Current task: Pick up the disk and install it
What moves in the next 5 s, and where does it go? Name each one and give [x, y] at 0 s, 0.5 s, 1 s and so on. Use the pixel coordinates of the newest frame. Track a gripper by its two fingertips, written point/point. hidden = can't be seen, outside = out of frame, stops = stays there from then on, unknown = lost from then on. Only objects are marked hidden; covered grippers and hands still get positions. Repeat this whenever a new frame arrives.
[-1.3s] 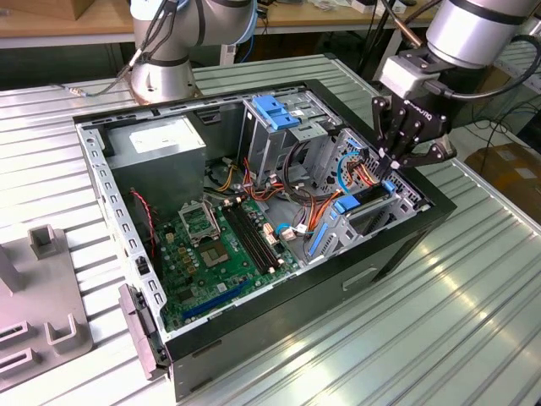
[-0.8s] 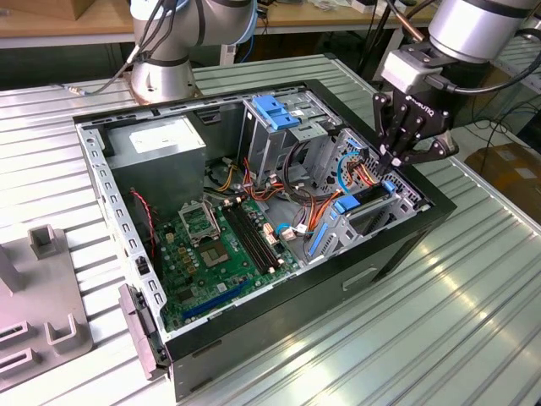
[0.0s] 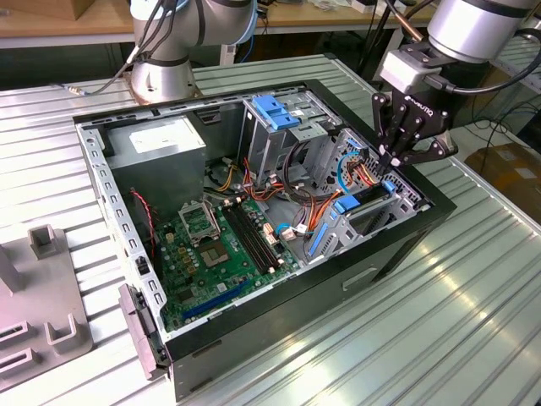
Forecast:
gripper: [386, 169]/[386, 169] [386, 169]/[386, 169] [387, 167]/[387, 167] [389, 164]/[389, 164] [385, 161]/[385, 161] [381, 160]/[381, 160] [374, 156]/[374, 156] [368, 150]/[368, 150] [367, 147]/[368, 149] [357, 138]/[366, 147] [356, 141]/[366, 150]

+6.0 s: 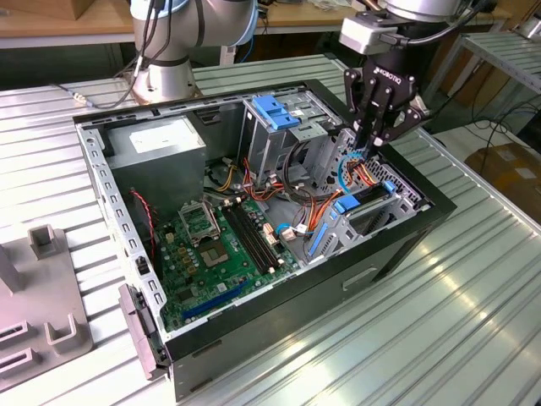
gripper: [362, 146]/[372, 154] [361, 147]/[371, 154] [360, 151]/[368, 157] [361, 156]/[364, 159] [359, 155]/[366, 160] [361, 157]/[364, 159] [363, 159]/[366, 161] [358, 159]/[360, 161] [361, 164]/[364, 167] [366, 173]/[369, 176] [367, 177]/[370, 180]

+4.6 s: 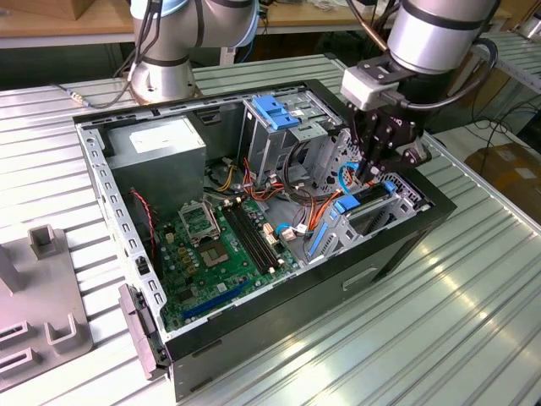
gripper: [366, 174]/[369, 177] [367, 178]/[370, 181] [367, 182]/[370, 185] stops

